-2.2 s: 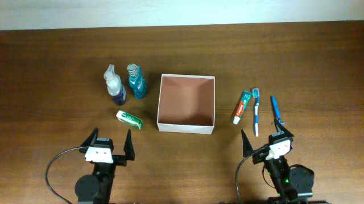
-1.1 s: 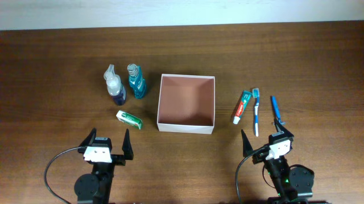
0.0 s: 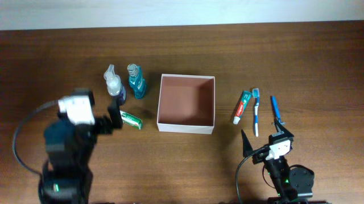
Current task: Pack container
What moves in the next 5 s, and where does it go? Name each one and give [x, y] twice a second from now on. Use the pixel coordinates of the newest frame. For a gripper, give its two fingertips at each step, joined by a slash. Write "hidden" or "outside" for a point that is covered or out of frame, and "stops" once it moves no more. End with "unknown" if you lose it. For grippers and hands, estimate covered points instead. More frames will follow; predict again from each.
clear pump bottle with purple liquid: [115, 87] [115, 87] [115, 87] [115, 87] [124, 83] [133, 79] [174, 89] [175, 89] [172, 89] stops
robot's left gripper: [82, 99]/[116, 98] [82, 78]/[111, 74] [103, 78]/[125, 78] [110, 83]/[123, 83] [104, 79]/[116, 80] [106, 70]/[122, 73] [169, 80]/[181, 83] [170, 84]/[181, 86] [167, 79]/[181, 81] [164, 70]/[180, 73] [103, 62]/[127, 62]

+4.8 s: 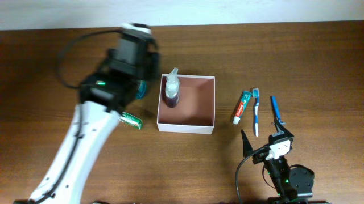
teal mouthwash bottle: [136, 82] [136, 82] [137, 83] [142, 83] [183, 89] [193, 91] stops
robot's left gripper: [119, 54]/[148, 57] [122, 73]/[141, 77] [132, 78]/[142, 80] [131, 67]/[142, 71] [184, 82]/[195, 86] [192, 85]/[201, 87] [192, 81]/[204, 84] [175, 75]/[195, 80] [103, 82]/[134, 82] [112, 112]/[136, 96] [123, 126]/[135, 111]

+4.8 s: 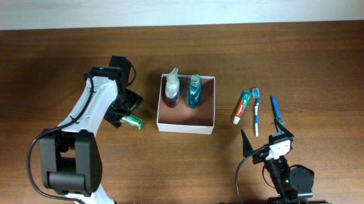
green and white soap box: [129, 120] [129, 122] [126, 117] hidden hidden hidden [174, 114] stops
robot's left gripper: [121, 125]/[136, 109] [128, 124]/[131, 121] [124, 116]/[128, 114] [164, 101]/[168, 104] [185, 106]/[185, 111] [181, 97]/[183, 123] [153, 75]/[171, 104] [71, 77]/[105, 78] stops
robot's right gripper: [242, 131]/[270, 121] [242, 131]/[270, 121] [242, 131]/[270, 121] [242, 131]/[270, 121] [242, 131]/[270, 121] [242, 131]/[270, 121] [242, 131]/[270, 121] [242, 130]/[269, 122] [252, 124]/[280, 124] [236, 102]/[260, 109] [229, 104]/[248, 111]

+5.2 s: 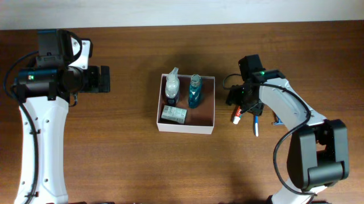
toothpaste tube: [242, 107] [242, 107] [243, 109] [247, 99] hidden hidden hidden hidden hidden hidden hidden
blue and white toothbrush: [256, 111] [256, 111] [256, 111] [260, 112] [260, 112] [260, 112] [260, 112] [260, 112] [261, 113] [259, 111] [247, 102]
blue razor: [276, 111] [276, 111] [276, 111] [276, 111] [276, 111] [276, 111] [276, 111] [276, 111] [277, 111] [279, 112] [286, 117]
robot's right gripper: [230, 104]/[249, 111] [232, 106]/[245, 112] [238, 115]/[243, 117] [242, 102]/[245, 103] [199, 120]/[202, 119] [190, 114]/[190, 114] [192, 125]/[196, 112] [261, 100]/[279, 105] [257, 115]/[264, 118] [260, 120]/[260, 120] [246, 109]/[246, 109]

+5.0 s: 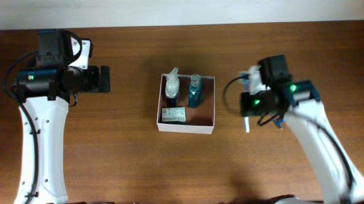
blue and white toothbrush: [246, 101] [202, 112] [186, 119] stops
blue razor: [287, 117] [287, 117] hidden [287, 117] [287, 117] [287, 117] [286, 127] hidden hidden [188, 120] [188, 120]
robot's right gripper: [242, 108]/[242, 108] [191, 119]/[191, 119] [188, 108]/[204, 82] [278, 101]/[305, 115] [282, 107]/[301, 124] [280, 113]/[288, 121] [283, 129]/[283, 129] [221, 109]/[221, 109] [190, 117]/[192, 104] [219, 88]/[252, 67] [263, 96]/[305, 85]

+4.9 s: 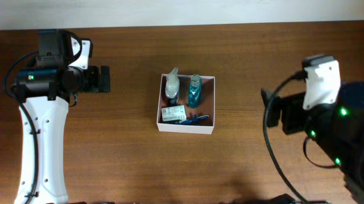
robot's left gripper: [74, 77]/[107, 78] [74, 77]/[107, 78] [74, 77]/[107, 78] [74, 77]/[107, 78] [74, 77]/[107, 78] [74, 77]/[107, 78] [74, 82]/[110, 84] [96, 130]/[127, 133] [100, 136]/[130, 139] stops
robot's right gripper: [262, 93]/[304, 82] [284, 92]/[330, 85] [270, 136]/[304, 136] [257, 142]/[286, 142] [254, 144]/[282, 144] stops

